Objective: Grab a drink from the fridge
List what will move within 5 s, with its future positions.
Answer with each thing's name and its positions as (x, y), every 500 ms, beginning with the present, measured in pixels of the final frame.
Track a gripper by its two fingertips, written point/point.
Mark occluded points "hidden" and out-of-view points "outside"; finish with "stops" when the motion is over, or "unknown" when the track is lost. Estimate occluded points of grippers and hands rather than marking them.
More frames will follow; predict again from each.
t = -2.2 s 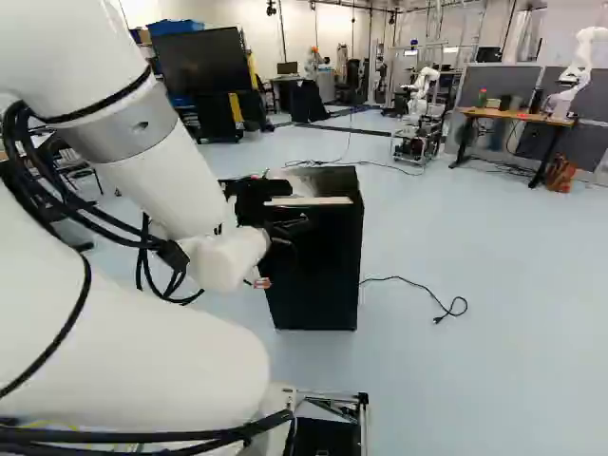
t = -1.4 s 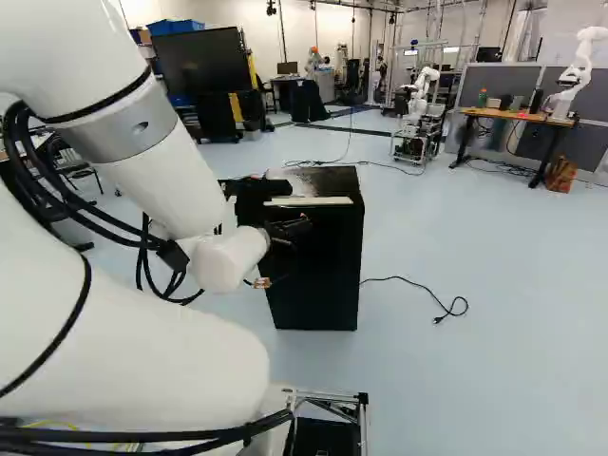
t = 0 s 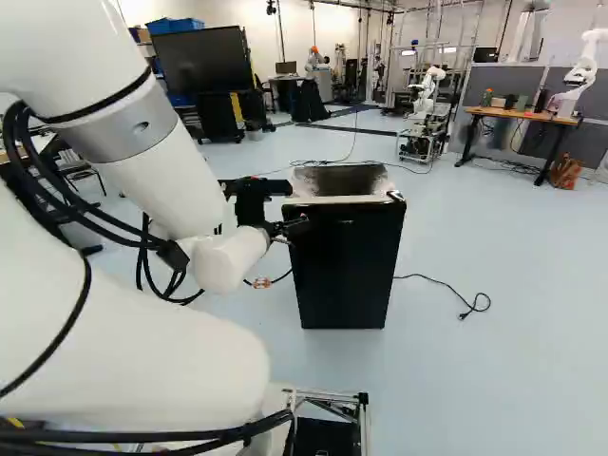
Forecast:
black mini fridge door: (344, 264) (352, 261) (360, 258) (365, 256) stops
black gripper with orange fingertips: (306, 216)/(258, 208) (306, 216)/(258, 208) (306, 216)/(258, 208) (306, 216)/(258, 208) (305, 215)/(258, 207) (303, 212)/(257, 204) (300, 209)/(255, 199) (300, 208)/(258, 196) (304, 214)/(268, 200) (313, 222)/(282, 205) (320, 225)/(292, 208)

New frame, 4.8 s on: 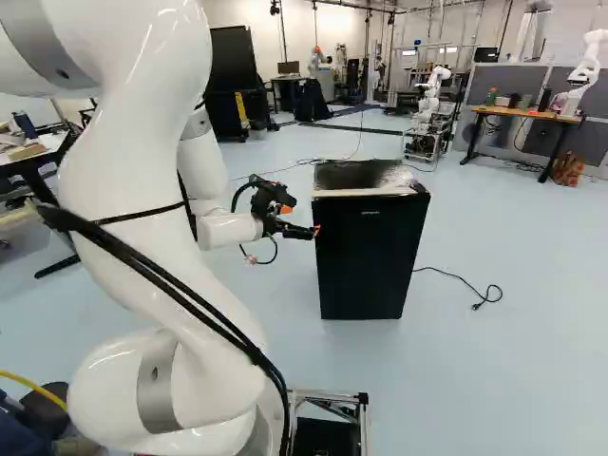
black mini fridge door: (366, 256) (366, 256) (366, 256) (366, 256) (366, 256) (367, 256) (370, 265) (373, 271) (373, 272) (377, 276) (385, 282)
black gripper with orange fingertips: (319, 227)/(291, 209) (321, 223)/(294, 205) (324, 219)/(298, 202) (329, 218)/(303, 200) (333, 218)/(308, 200) (337, 219)/(313, 200) (341, 226)/(314, 207) (344, 236)/(316, 215) (352, 246)/(321, 224) (366, 260)/(339, 232) (383, 278)/(363, 242)

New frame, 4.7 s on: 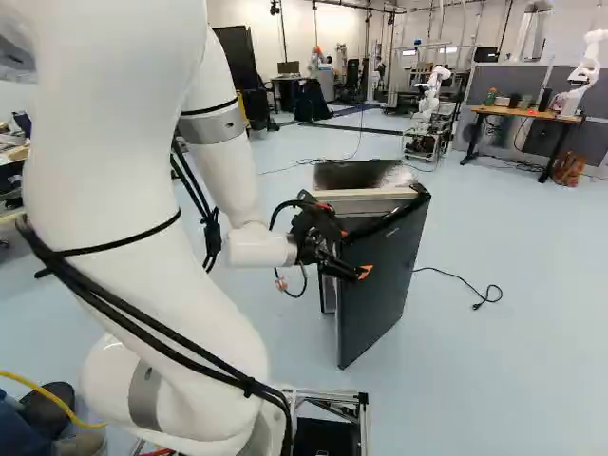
black mini fridge door: (379, 278) (389, 285) (399, 291) (411, 295) (425, 297) (439, 299) (445, 298) (449, 298) (453, 297) stops
black gripper with orange fingertips: (372, 267)/(350, 236) (391, 285)/(372, 246) (409, 303)/(394, 257) (429, 311)/(416, 261) (450, 312)/(439, 261) (472, 313)/(462, 261) (472, 308)/(456, 257) (467, 300)/(442, 253) (462, 293)/(428, 248) (442, 276)/(405, 241) (422, 260)/(382, 234)

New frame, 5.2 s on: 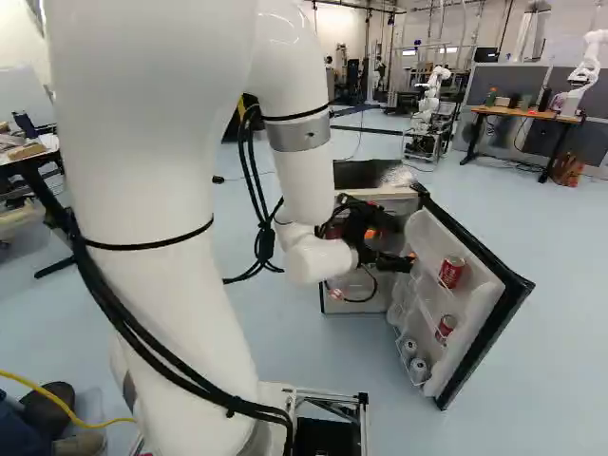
black gripper with orange fingertips: (414, 255)/(373, 232) (394, 249)/(351, 231) (383, 248)/(339, 233) (373, 246)/(328, 236) (372, 249)/(327, 240) (375, 251)/(330, 243) (378, 254)/(334, 246) stops

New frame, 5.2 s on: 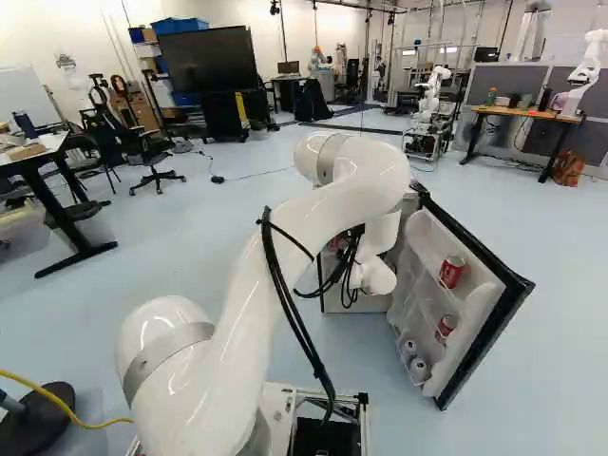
black gripper with orange fingertips: (377, 250)/(336, 244) (374, 248)/(334, 243) (371, 246)/(332, 242) (368, 243)/(330, 241) (365, 242)/(327, 239) (364, 241)/(326, 239) (363, 243)/(325, 241) (361, 246)/(324, 243) stops

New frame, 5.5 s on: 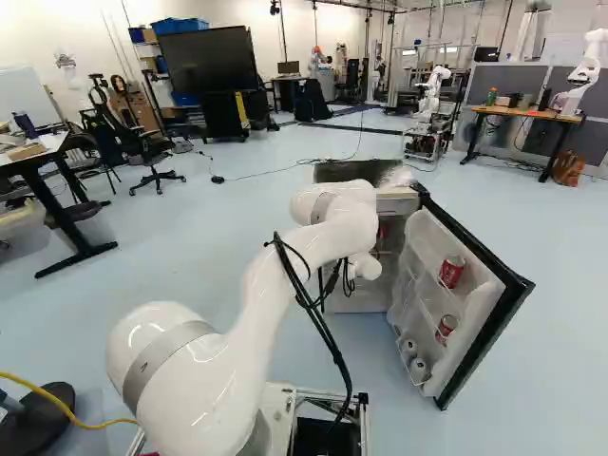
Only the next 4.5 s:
black gripper with orange fingertips: (355, 241)/(322, 239) (354, 240)/(321, 238) (353, 239)/(321, 237) (352, 238)/(321, 237) (351, 237)/(321, 237) (345, 237)/(325, 237) (342, 237)/(326, 237) (342, 238)/(326, 237) (343, 240)/(326, 239) (343, 243)/(326, 242)

